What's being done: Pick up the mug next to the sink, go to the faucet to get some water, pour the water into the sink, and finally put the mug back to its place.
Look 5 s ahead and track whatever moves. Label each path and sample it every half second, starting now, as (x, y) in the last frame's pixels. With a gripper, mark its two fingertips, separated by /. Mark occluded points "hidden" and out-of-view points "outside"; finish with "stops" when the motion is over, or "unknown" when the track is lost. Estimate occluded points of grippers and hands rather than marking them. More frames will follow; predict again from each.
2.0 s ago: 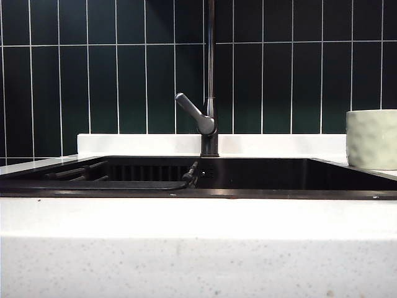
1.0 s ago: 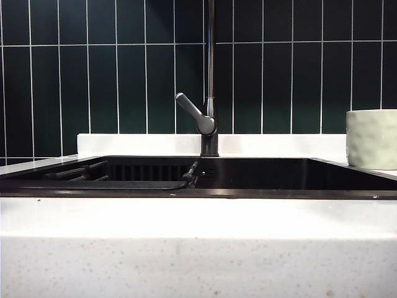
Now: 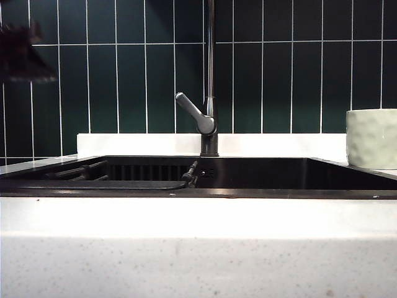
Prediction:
pale green dimpled mug: (378, 139) (378, 139) (379, 139) (381, 139) (383, 139) (383, 139) (383, 139) (383, 139) (385, 137) (386, 129) (366, 99)
robot's left gripper: (46, 76)/(56, 74) (71, 109)/(81, 107) (78, 87)/(87, 85) (78, 81)/(88, 80) (78, 82)/(88, 80) (78, 82)/(88, 80) (78, 86)/(88, 84) (78, 88)/(88, 87) (78, 91)/(87, 89) (82, 90)/(90, 88) (90, 77)/(99, 74)

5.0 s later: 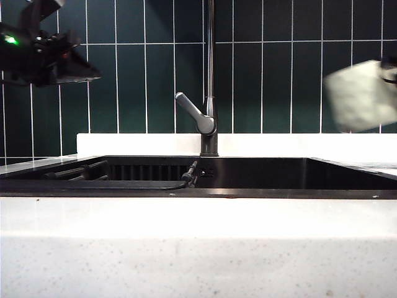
pale green dimpled mug: (364, 96) (283, 60) (244, 53) (218, 42) (216, 41) (216, 43) (216, 43) (216, 44) stops
robot's left gripper: (91, 76)/(100, 73) (114, 90)/(124, 86) (142, 104)/(150, 101) (157, 94)/(165, 91) (178, 96)/(188, 91) (190, 90)/(196, 83) (190, 77)/(195, 71) (180, 85)/(189, 82) (181, 90)/(190, 86) (190, 102)/(196, 97) (191, 90)/(196, 85)
robot's right gripper: (396, 83)/outside (313, 56)/(315, 56) (265, 59)/(267, 59) (243, 43)/(245, 44) stops

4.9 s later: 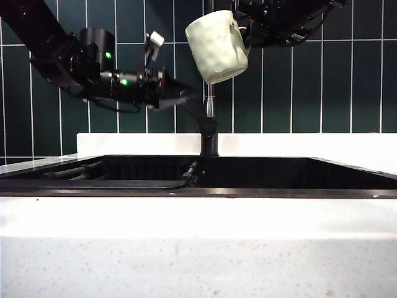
pale green dimpled mug: (218, 47) (219, 47) (220, 48) (220, 43) (218, 42) (218, 43) (215, 45) (215, 46) (215, 48) (239, 46) (264, 53)
robot's left gripper: (191, 96)/(196, 91) (185, 69)/(192, 66) (180, 100)/(189, 99) (183, 97)/(191, 94) (185, 97)/(192, 94) (181, 99)/(190, 97) (178, 100)/(188, 99) (177, 101)/(187, 99) (173, 101)/(182, 101) (169, 33)/(170, 33) (153, 3)/(154, 2)
robot's right gripper: (242, 44)/(243, 45) (244, 45)/(246, 46) (244, 45)/(246, 45) (244, 39)/(246, 40) (242, 37)/(244, 38) (242, 39)/(244, 40) (237, 41)/(239, 41) (237, 41)/(239, 42) (238, 43)/(239, 43) (248, 40)/(250, 41) (284, 36)/(286, 36)

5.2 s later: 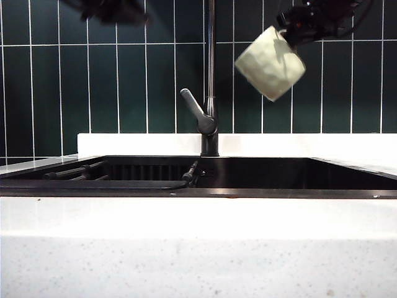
pale green dimpled mug: (271, 63) (297, 90) (294, 98) (289, 100) (307, 101) (347, 117) (371, 129) (381, 134) (379, 139) stops
robot's left gripper: (148, 23)/(149, 22) (115, 81)/(117, 79) (86, 79)/(89, 77) (61, 77)/(63, 74) (46, 56)/(48, 53) (47, 57)/(48, 54) (46, 67)/(48, 65) (47, 72)/(49, 70) (50, 71)/(52, 69) (47, 30)/(49, 28) outside
robot's right gripper: (284, 45)/(285, 45) (288, 66)/(289, 64) (262, 71)/(262, 69) (258, 77)/(257, 75) (299, 79)/(300, 78) (375, 101)/(377, 101) outside outside outside outside outside

